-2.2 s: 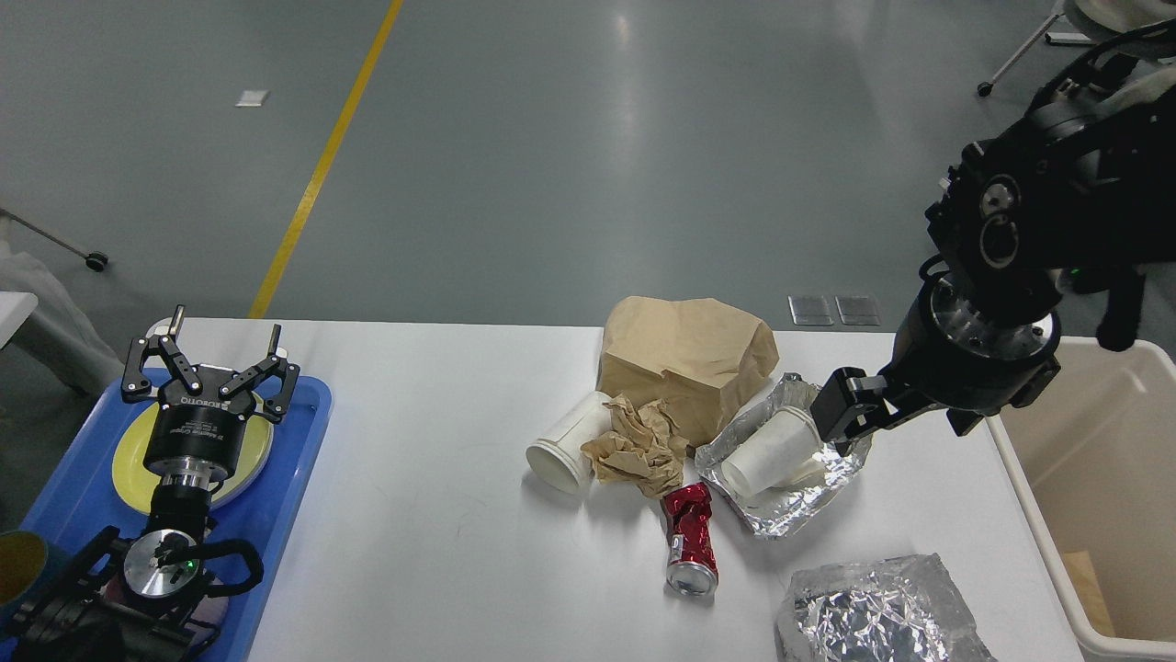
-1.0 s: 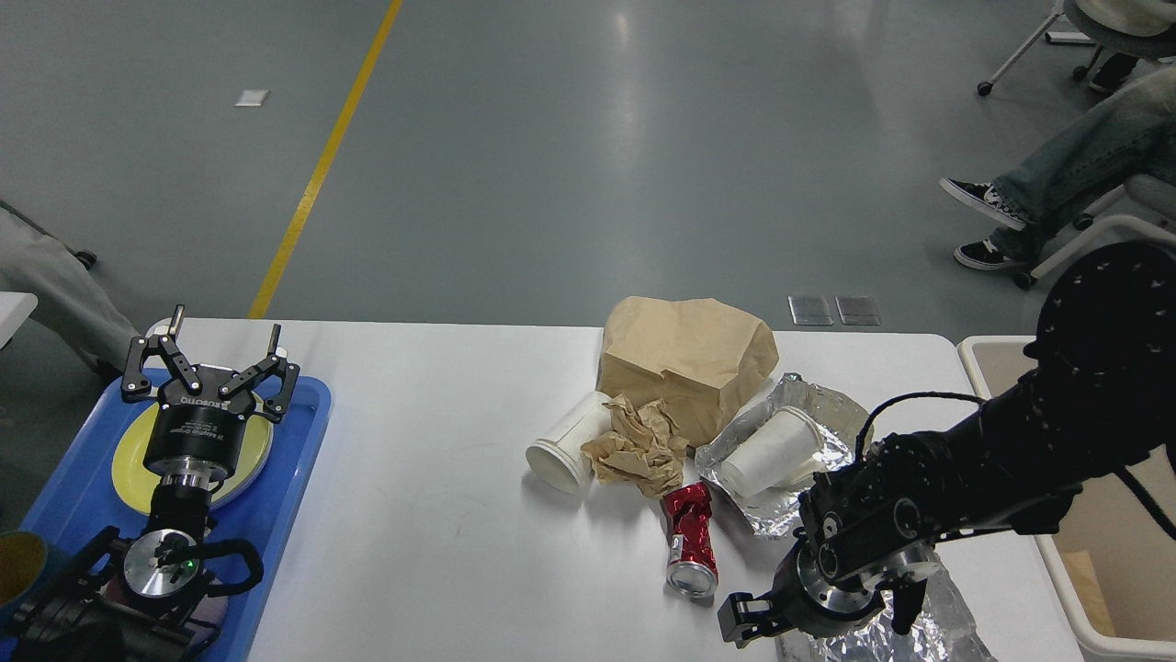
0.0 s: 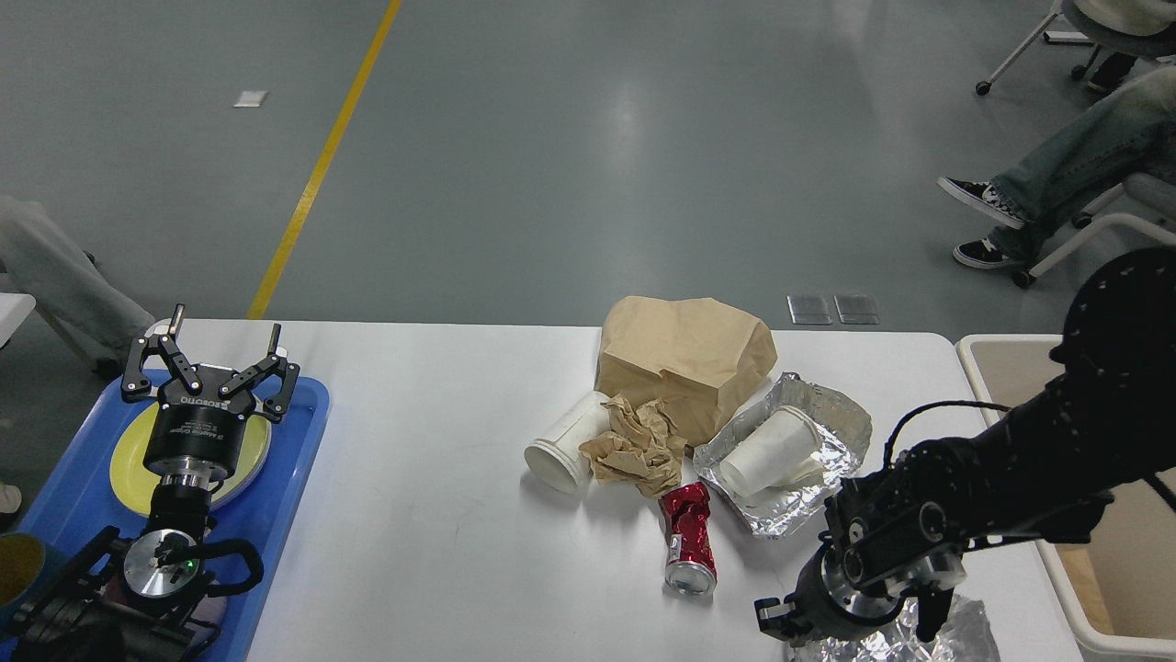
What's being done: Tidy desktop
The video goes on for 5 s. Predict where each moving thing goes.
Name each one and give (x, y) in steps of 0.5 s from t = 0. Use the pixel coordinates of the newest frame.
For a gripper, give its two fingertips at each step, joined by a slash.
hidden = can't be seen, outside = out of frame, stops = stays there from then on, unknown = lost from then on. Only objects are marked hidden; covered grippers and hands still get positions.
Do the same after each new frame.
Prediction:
crumpled aluminium foil sheet: (891, 638) (990, 565) (1089, 492) (1154, 456) hidden hidden (1106, 596) (1092, 603) stops
robot's right gripper: (791, 639)/(791, 639) (917, 486)/(917, 486) (993, 425)/(993, 425) (1137, 417)/(1137, 417) (1099, 469)/(1099, 469) (1048, 467)/(1121, 506) (1066, 452)/(1143, 495) (1011, 396)/(1103, 418) (895, 391)/(1002, 366) (814, 402)/(916, 382) (711, 349)/(785, 324)

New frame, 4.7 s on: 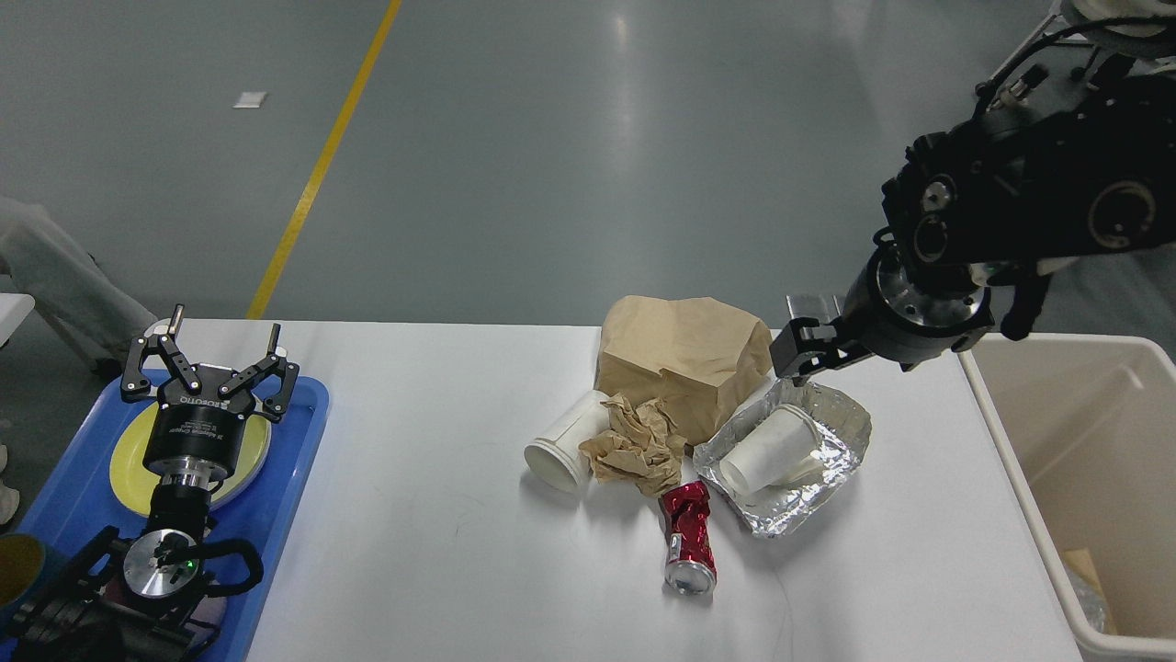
brown paper bag: (685, 364) (685, 364) (685, 363) (683, 360) (678, 355) (681, 345) (722, 312) (842, 302) (998, 388) (1123, 481) (1128, 528)
robot's right gripper: (785, 370)/(879, 357) (700, 360)/(769, 341) (685, 381)/(751, 367) (694, 378)/(738, 370) (714, 385)/(714, 385) (717, 396)/(717, 396) (727, 351)/(727, 351) (853, 281)/(853, 281) (1025, 347)/(1025, 347) outside (1174, 561)/(1174, 561)

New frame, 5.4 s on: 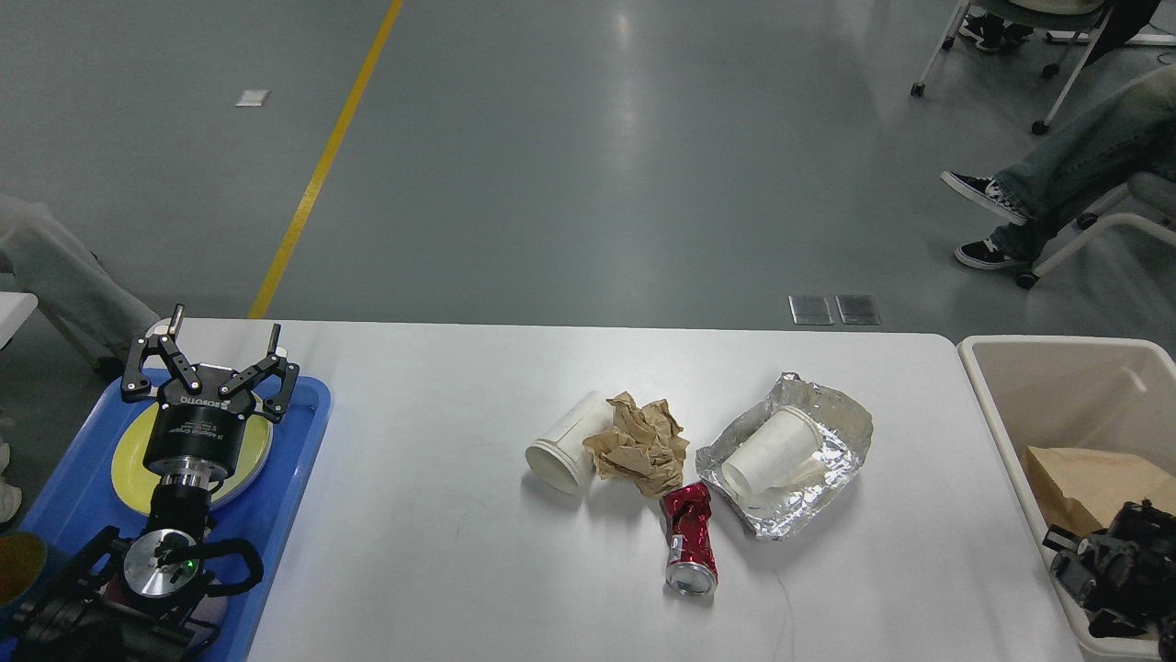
brown paper bag: (1110, 517) (1108, 548) (1108, 555) stops
robot's right gripper: (1107, 561)/(1107, 561) (1096, 518)/outside (1092, 509)/outside (1025, 407)/(1127, 404) (896, 390)/(1004, 362) (866, 381)/(973, 356) (789, 431)/(877, 406) (698, 500)/(757, 459) (724, 519)/(770, 488) (746, 512)/(758, 505) (749, 521)/(749, 521)

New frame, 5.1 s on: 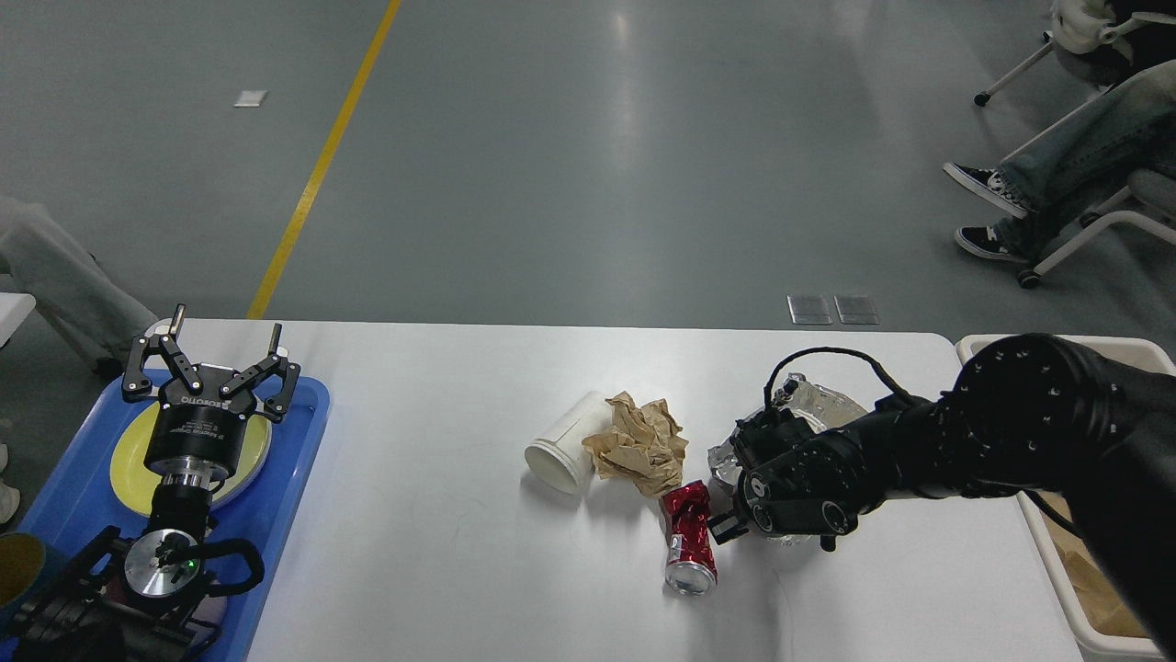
aluminium foil tray: (792, 456) (872, 423) (994, 378) (1095, 399) (1140, 479) (1152, 533) (1140, 540) (1124, 552) stops
white paper cup: hidden hidden (998, 384) (1084, 381) hidden hidden hidden hidden (1139, 563) stops
robot's right gripper: (750, 519)/(750, 519) (827, 467)/(827, 467) (908, 409)/(908, 409) (1056, 416)/(1056, 416) (1134, 497)/(1134, 497) (1095, 544)/(1095, 544) (1059, 517)/(1143, 547) (1065, 526)/(1150, 557) (1025, 442)/(1121, 457) (980, 394)/(1099, 390) (860, 381)/(968, 361)

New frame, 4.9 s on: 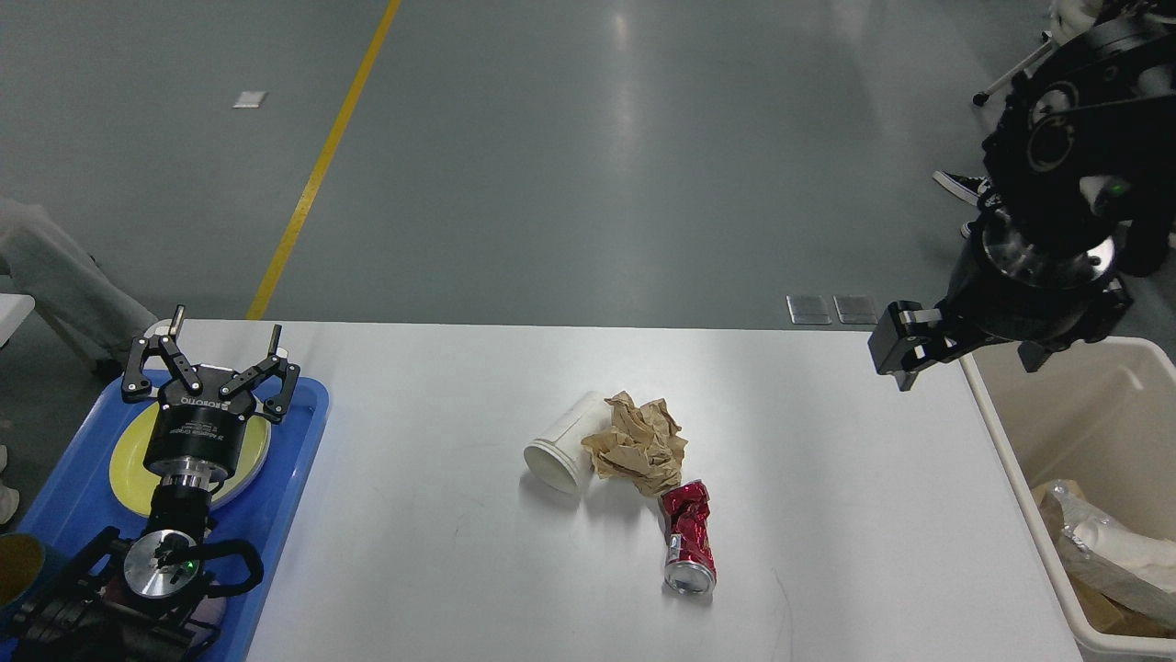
crumpled brown paper: (638, 445) (638, 445) (638, 445) (640, 445) (654, 452) (660, 445) (813, 380) (979, 401) (1173, 455) (1172, 539) (1153, 552)
robot's right gripper: (889, 381)/(1001, 362) (663, 434)/(733, 403) (600, 457)/(657, 429) (621, 452)/(675, 433) (652, 464)/(652, 464) (652, 448)/(652, 448) (796, 381)/(796, 381) (960, 394)/(960, 394) outside outside (1133, 553)/outside

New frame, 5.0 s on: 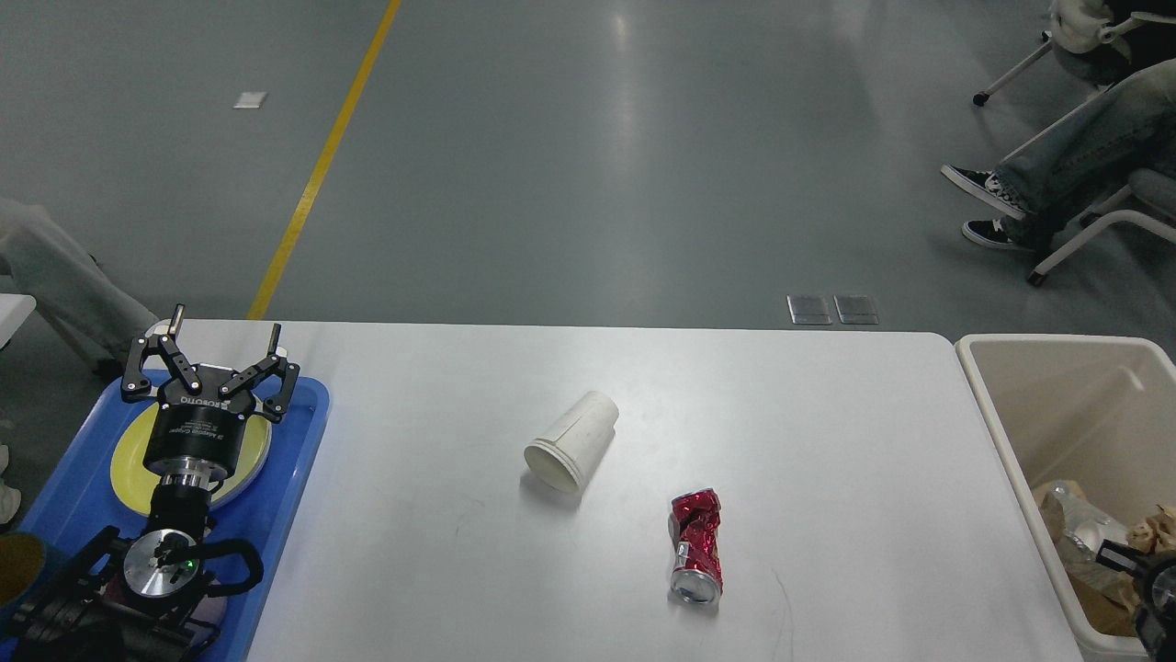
crumpled brown paper: (1154, 553) (1141, 541) (1115, 541) (1119, 544) (1119, 544) (1119, 544) (1119, 544) hidden hidden hidden (1119, 544)
crushed red can: (696, 546) (696, 546) (696, 546) (696, 546) (696, 546) (696, 546) (696, 546) (698, 549) (703, 559) (714, 554) (737, 535)
robot's right gripper: (1154, 561)/(1157, 563) (1117, 530)/outside (1127, 504)/outside (1047, 433)/(1150, 438) (922, 413)/(1031, 402) (804, 447)/(900, 433) (678, 531)/(755, 524) (660, 544)/(723, 539) (702, 556)/(702, 556) (703, 554)/(703, 554) (770, 493)/(770, 493)

